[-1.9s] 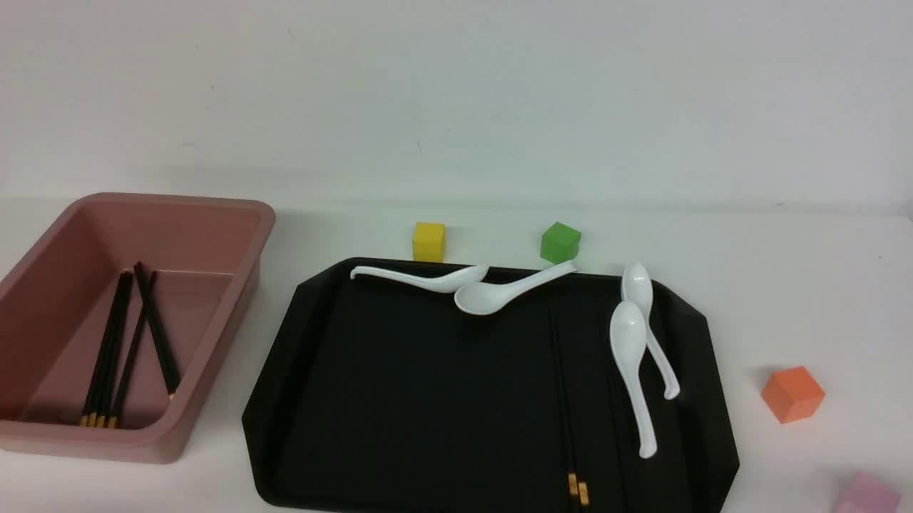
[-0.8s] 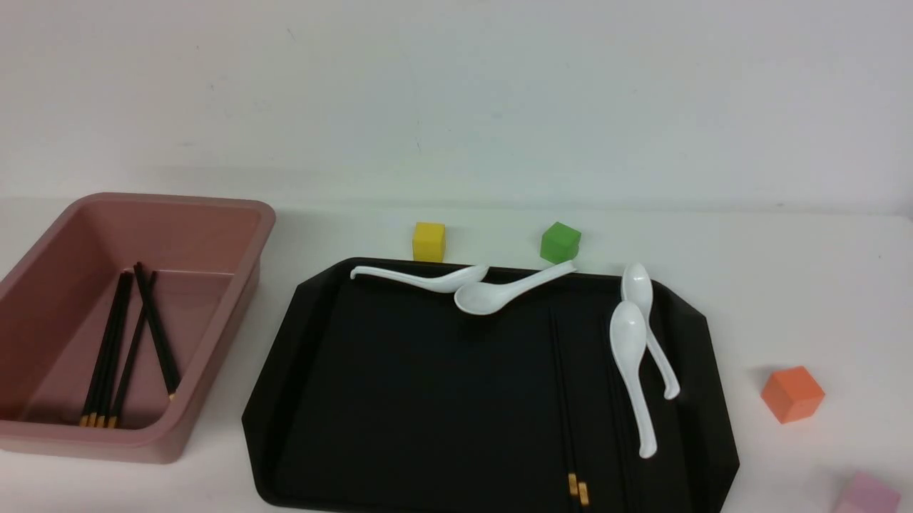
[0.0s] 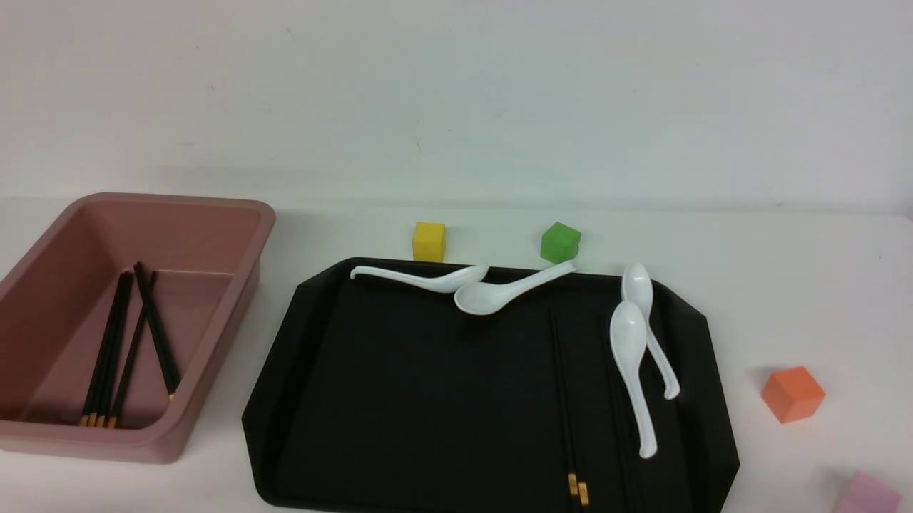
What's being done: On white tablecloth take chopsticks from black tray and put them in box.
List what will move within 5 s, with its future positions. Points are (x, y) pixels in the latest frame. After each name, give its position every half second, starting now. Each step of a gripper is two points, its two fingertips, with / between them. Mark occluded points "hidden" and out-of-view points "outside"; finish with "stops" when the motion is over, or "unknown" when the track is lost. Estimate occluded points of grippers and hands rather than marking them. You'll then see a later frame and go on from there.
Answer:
pair of black chopsticks with gold bands: (566, 410) (566, 410) (566, 410) (566, 410) (567, 411) (568, 411) (553, 388) (511, 327) (331, 264) (100, 238) (114, 305)
robot's right gripper: outside outside (788, 424)/(796, 425) outside (560, 453)/(598, 449) (564, 479)/(601, 475) (580, 480)/(597, 477) (607, 458)/(626, 455) (317, 305)/(337, 302) (111, 333)/(133, 330) (111, 321)/(148, 312)

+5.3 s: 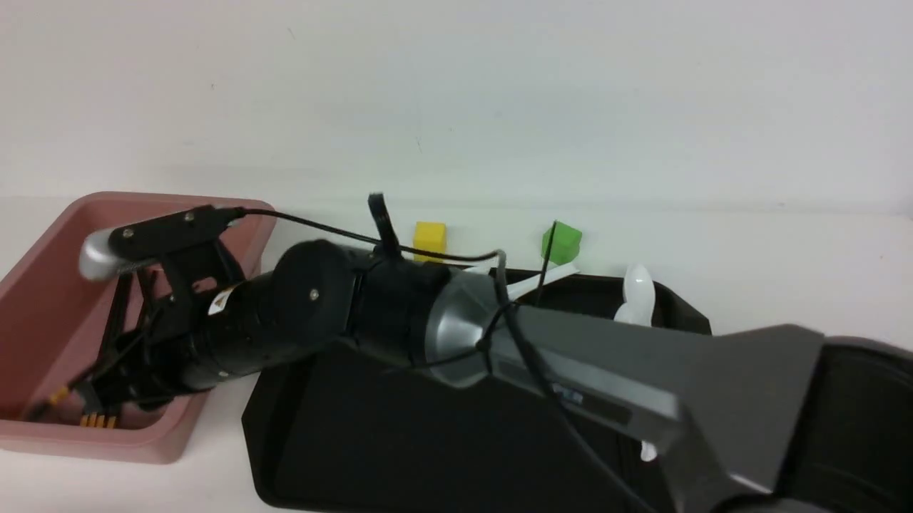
robot's right gripper: (108, 378)/(145, 362) (272, 318)/(275, 314) (709, 127)/(709, 127) outside (840, 500)/(842, 498) (840, 501)/(843, 496) (869, 489)/(874, 482) outside outside outside outside

